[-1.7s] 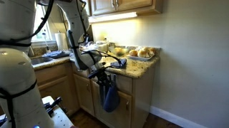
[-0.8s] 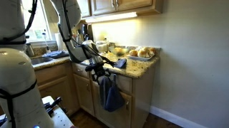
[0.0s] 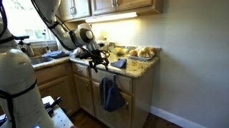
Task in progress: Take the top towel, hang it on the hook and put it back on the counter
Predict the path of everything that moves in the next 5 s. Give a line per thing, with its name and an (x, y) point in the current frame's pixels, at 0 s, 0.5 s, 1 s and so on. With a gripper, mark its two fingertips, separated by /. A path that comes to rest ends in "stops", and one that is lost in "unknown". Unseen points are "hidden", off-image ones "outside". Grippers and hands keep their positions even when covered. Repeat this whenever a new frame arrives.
gripper: (107, 70)/(98, 72) (106, 64)/(97, 66) (105, 65)/(96, 67) (106, 71)/(97, 73) (108, 78)/(98, 79) (107, 81)/(98, 82) (108, 80)/(99, 82) (111, 81)/(102, 82) (114, 85)/(104, 85) (119, 88)/(109, 88) (119, 89)/(109, 89)

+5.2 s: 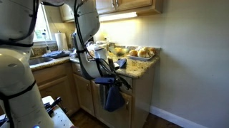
gripper: (119, 89)/(109, 88) (120, 89)/(111, 88) (120, 90)/(110, 89) (119, 90)/(109, 89) (119, 90)/(109, 88) (118, 91)/(109, 89) (119, 90)/(110, 88) (117, 90)/(109, 89) (116, 91)/(112, 90) (114, 91)/(112, 90) (112, 90)/(111, 90)

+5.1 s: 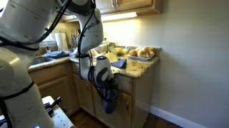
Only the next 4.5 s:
blue towel: (110, 101) (109, 99) (109, 98) (109, 95) (111, 89) (113, 79) (113, 71) (113, 64) (115, 63) (116, 64)
gripper: (112, 90)/(111, 90) (112, 88)/(110, 88) (110, 86)/(109, 86) (111, 82)/(109, 82) (112, 74)/(111, 74) (114, 66)/(112, 67) (115, 57)/(114, 58) (117, 51)/(116, 52) (118, 52)/(116, 53) (121, 49)/(116, 52)

